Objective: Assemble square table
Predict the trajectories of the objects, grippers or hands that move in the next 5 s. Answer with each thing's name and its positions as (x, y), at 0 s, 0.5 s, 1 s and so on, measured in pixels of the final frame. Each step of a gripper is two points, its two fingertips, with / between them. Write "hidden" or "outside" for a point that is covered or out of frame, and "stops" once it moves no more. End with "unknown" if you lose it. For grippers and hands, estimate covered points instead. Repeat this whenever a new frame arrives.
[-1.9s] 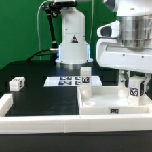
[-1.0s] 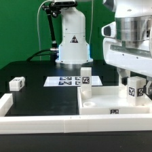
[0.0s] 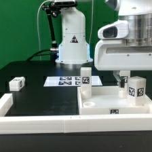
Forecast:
gripper: (125, 87)/outside (125, 89)/(151, 87) (125, 90)/(148, 86) (131, 89)/(142, 87) (130, 89)/(142, 88) (131, 88)/(143, 89) (132, 87)/(142, 89) (128, 85)/(146, 91) (127, 87)/outside (128, 88)/outside (126, 90)/(151, 86)

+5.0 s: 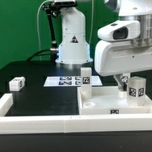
white square tabletop: (113, 102) (113, 102) (113, 102) (113, 102) (109, 100) (106, 101) stops
white table leg: (136, 92) (136, 92) (135, 92) (137, 92) (132, 92) (129, 92) stops
gripper: (126, 90)/(151, 86) (127, 91)/(148, 86) (132, 90)/(142, 87) (132, 89)/(144, 88) (127, 89)/(140, 89) (119, 88)/(136, 91) (113, 81)/(141, 83) (93, 67)/(122, 67) (88, 70)/(116, 69) (78, 71)/(106, 71) (45, 72)/(71, 72)

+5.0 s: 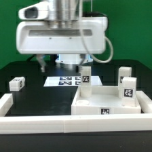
gripper: (45, 72)/(71, 72) (24, 71)/(50, 72) (11, 75)/(33, 76) (13, 77)/(34, 79) (11, 77)/(31, 79) (3, 76)/(22, 78) (0, 79)/(19, 80) (5, 80)/(23, 80) (5, 82)/(23, 83) (11, 83)/(25, 84) (16, 84)/(23, 84)

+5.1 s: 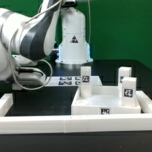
white table leg: (20, 83) (20, 78) (26, 62) (24, 66) (37, 61) (47, 62) (58, 64) (63, 65) (66, 66) (74, 67) (69, 70)
gripper: (16, 84)/(23, 84) (17, 78)/(24, 78) (22, 65)/(30, 65) (21, 68)/(29, 68) (32, 62)/(41, 62) (30, 62)/(39, 63) (47, 60)/(57, 60) (56, 65)/(67, 65) (61, 65)/(72, 65) (68, 68)/(79, 68) (63, 70)/(74, 70)

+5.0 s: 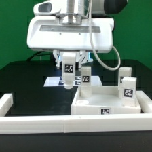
white table leg: (86, 81) (86, 81) (86, 81) (86, 81) (86, 81) (82, 81) (80, 82) stops
white table leg: (125, 82) (125, 82) (125, 82) (125, 82) (124, 82) (120, 82) (118, 81) stops
white table leg: (69, 70) (81, 77) (82, 79) (83, 83) (84, 86) (84, 88) stops
gripper: (63, 70)/(74, 70) (75, 77)/(87, 77) (76, 79)/(87, 79) (77, 83)/(88, 83) (78, 86)/(89, 86) (79, 89)/(90, 89) (78, 89)/(89, 90) (73, 89)/(95, 90) (70, 88)/(98, 90) (70, 74)/(98, 75) (78, 81)/(105, 79)

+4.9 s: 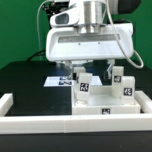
white table leg: (80, 82) (80, 82) (80, 82) (80, 82) (80, 82) (76, 82) (75, 83) stops
white table leg: (118, 81) (118, 81) (118, 81) (118, 81) (118, 81) (113, 80) (111, 80) stops
white table leg: (84, 89) (83, 88) (82, 88) (81, 88) (82, 89) (86, 89) (88, 89) stops
gripper: (77, 80)/(104, 79) (66, 85)/(93, 83) (74, 85)/(86, 84) (74, 85)/(86, 84) (75, 84)/(86, 85) (80, 85)/(88, 87) (83, 85)/(90, 88) (78, 85)/(99, 89) (77, 85)/(103, 87) (77, 87)/(104, 87) (76, 88)/(101, 86)

